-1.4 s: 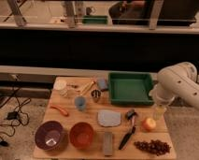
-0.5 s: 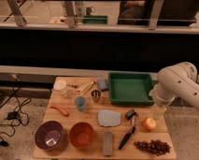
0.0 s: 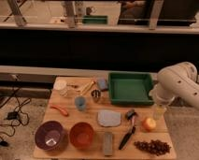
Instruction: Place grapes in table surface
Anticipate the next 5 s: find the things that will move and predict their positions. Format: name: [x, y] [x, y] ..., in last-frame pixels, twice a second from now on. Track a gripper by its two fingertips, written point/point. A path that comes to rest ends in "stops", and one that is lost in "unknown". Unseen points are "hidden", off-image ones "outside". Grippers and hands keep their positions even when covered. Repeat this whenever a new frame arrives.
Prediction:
robot's right gripper: [156, 116]/[150, 94] [156, 116]/[150, 94] [156, 116]/[150, 94] [156, 116]/[150, 94] [156, 116]/[150, 94] [157, 117]/[151, 94] [159, 119]/[154, 95] [159, 120]/[154, 96] [159, 121]/[154, 97] [160, 132]/[155, 106] [160, 140]/[154, 114]

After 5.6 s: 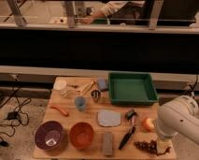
robot's right gripper: [161, 148]/[154, 122] [161, 148]/[154, 122] [163, 153]/[157, 126] [163, 157]/[157, 130] outside/[154, 136] outside/[150, 139] outside/[150, 139] outside/[150, 139] outside/[148, 136] outside/[152, 136] [161, 158]/[155, 136]

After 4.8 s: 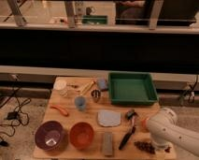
robot's right gripper: outside/[154, 136] [161, 158]/[155, 135] [162, 158]/[155, 136] [163, 158]/[157, 135] [164, 158]/[158, 136] outside/[157, 138] outside/[157, 139] [161, 157]/[157, 142] [159, 150]/[159, 148] stops

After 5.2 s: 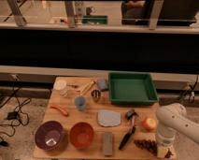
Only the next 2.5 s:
bunch of dark red grapes: [154, 148] [154, 148] [154, 148] [154, 147] [153, 146] [152, 145]
robot's right gripper: [159, 150]/[159, 149] [160, 150]/[159, 148] [159, 149]/[158, 147] [159, 148]/[158, 146] [158, 148]/[157, 146] [156, 146]/[155, 144]

